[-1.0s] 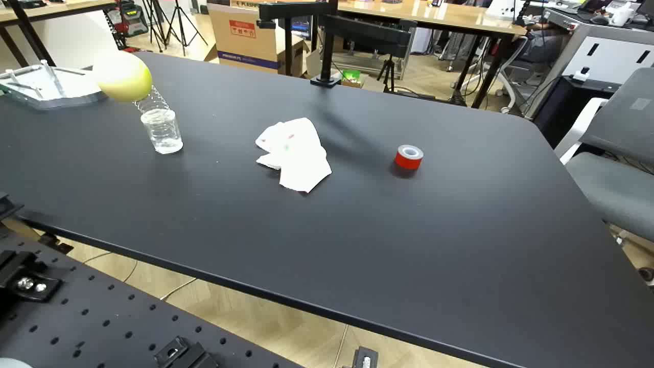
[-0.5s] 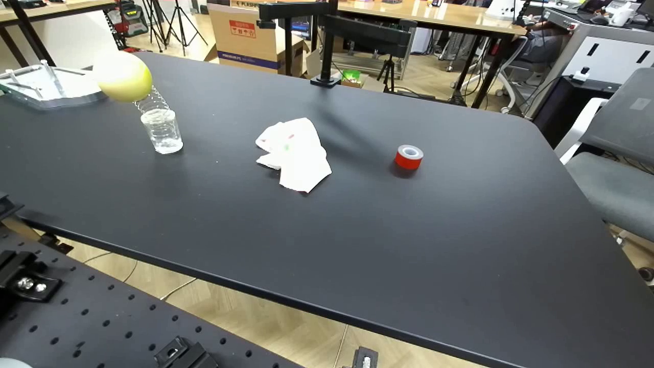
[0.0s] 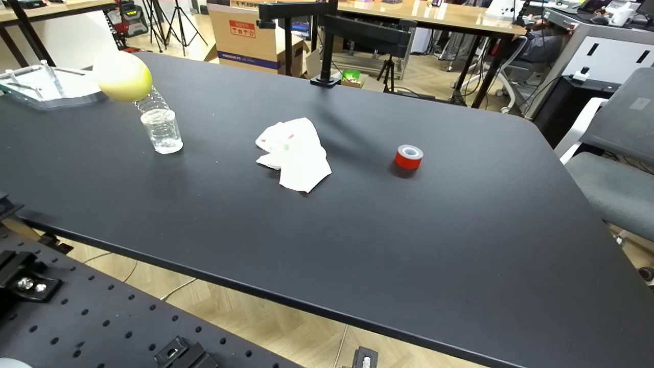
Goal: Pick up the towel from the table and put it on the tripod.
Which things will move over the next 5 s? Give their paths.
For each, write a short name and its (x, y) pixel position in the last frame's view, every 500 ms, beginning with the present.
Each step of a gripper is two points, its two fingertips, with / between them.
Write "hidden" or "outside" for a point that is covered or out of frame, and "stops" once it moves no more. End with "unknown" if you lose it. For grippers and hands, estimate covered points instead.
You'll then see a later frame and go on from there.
white patterned towel: (295, 154) (295, 154) (295, 154) (295, 154) (295, 154) (295, 154) (296, 152) (298, 146) (300, 141) (306, 68) (301, 16)
gripper: outside outside (342, 41)/(291, 36) (340, 52)/(290, 46) (335, 87)/(288, 83) (321, 117)/(277, 115) (315, 139)/(286, 138) (305, 141)/(299, 141) (306, 115)/(304, 115) (306, 25)/(305, 25) outside

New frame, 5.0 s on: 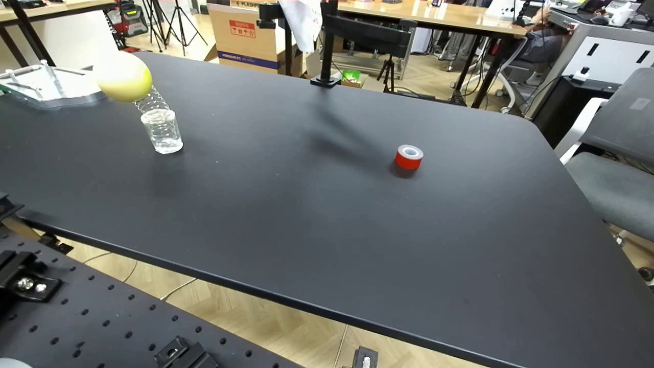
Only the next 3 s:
white patterned towel: (301, 16) (296, 13) (288, 10) (279, 12) stops
gripper: outside outside outside outside (271, 4)/(263, 3) outside outside

